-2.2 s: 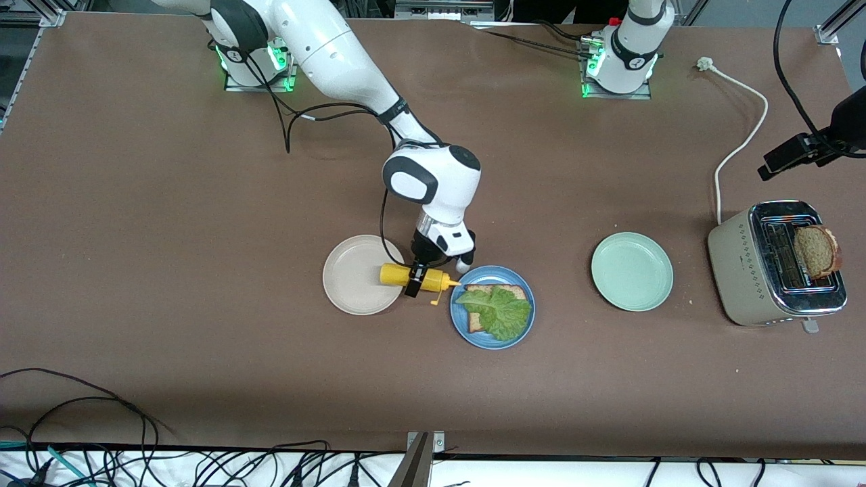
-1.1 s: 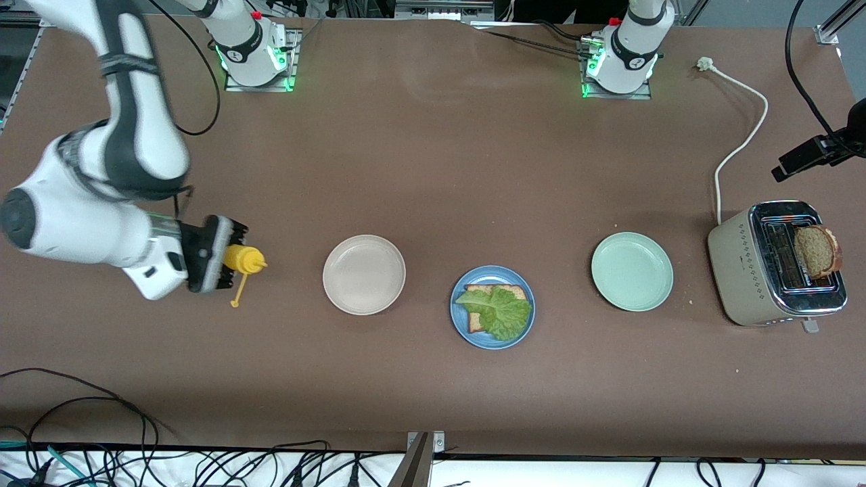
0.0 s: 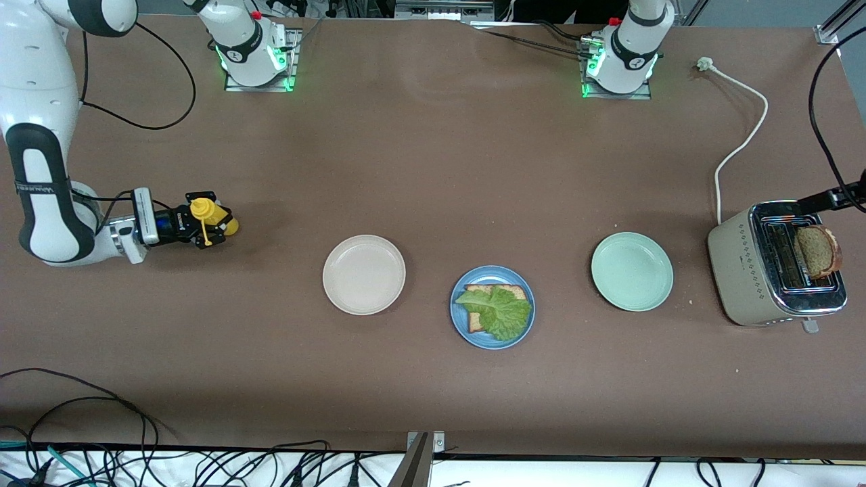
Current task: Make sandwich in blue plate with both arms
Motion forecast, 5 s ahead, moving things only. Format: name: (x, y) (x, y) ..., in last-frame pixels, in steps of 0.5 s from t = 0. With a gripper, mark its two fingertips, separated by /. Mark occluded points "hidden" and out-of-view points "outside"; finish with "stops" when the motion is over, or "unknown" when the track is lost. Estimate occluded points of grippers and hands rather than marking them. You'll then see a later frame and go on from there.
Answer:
toasted bread slice: (816, 252) (816, 252) (816, 252) (816, 252) (816, 252) (817, 251) (822, 245) (828, 239) (824, 226) (796, 220) (724, 225)
robot's left gripper: (794, 209)/(844, 197) (839, 239)/outside (838, 250)/outside (836, 254)/outside (820, 258)/(861, 256) (826, 258)/(841, 258) (830, 257)/(836, 257) (846, 242)/(850, 242) (863, 223)/outside (828, 223)/(832, 223) (759, 224)/(763, 225)
robot's right gripper: (237, 213)/(236, 208) (247, 215)/(246, 210) (248, 222)/(244, 207) (244, 230)/(238, 204) (207, 237)/(202, 205) (153, 236)/(144, 198) (99, 217)/(99, 173) (100, 212)/(135, 183) (106, 214)/(153, 197) (108, 185)/(157, 179) (101, 189)/(150, 185)

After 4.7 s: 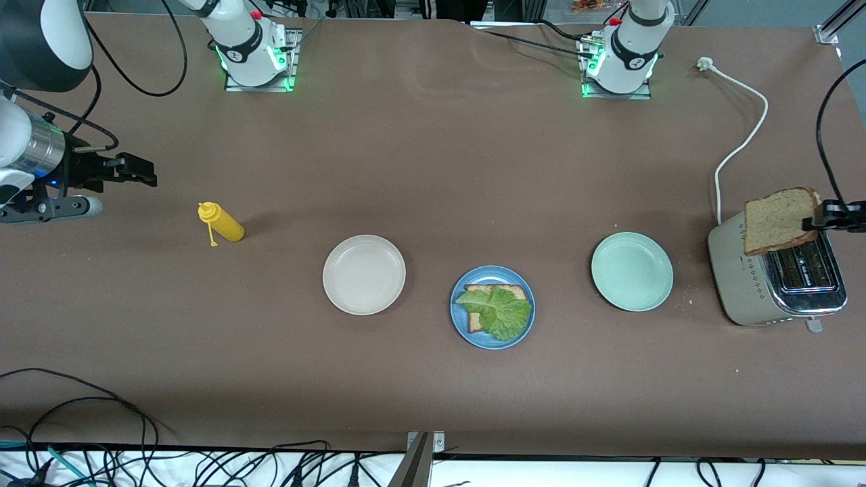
toasted bread slice: (781, 221) (693, 228) (606, 235) (542, 254) (497, 282) (487, 290) (489, 294) (493, 296) stops
robot's left gripper: (806, 224)/(810, 225) (729, 226)/(733, 226) (629, 236)/(632, 236) (550, 262)/(552, 262) (513, 291)/(516, 290) (507, 297)/(510, 296) (509, 299)/(511, 299) (506, 302)/(519, 298) (512, 306)/(526, 302) (520, 313)/(540, 307) (575, 318)/(608, 319)
robot's right gripper: (103, 187)/(153, 182) (101, 190)/(149, 186) (100, 191)/(149, 187) (99, 192)/(147, 188) (100, 193)/(148, 189) (100, 193)/(149, 189) (100, 193)/(148, 189) (100, 193)/(148, 189) (100, 192)/(148, 189) (100, 193)/(148, 189) (95, 204)/(144, 200)

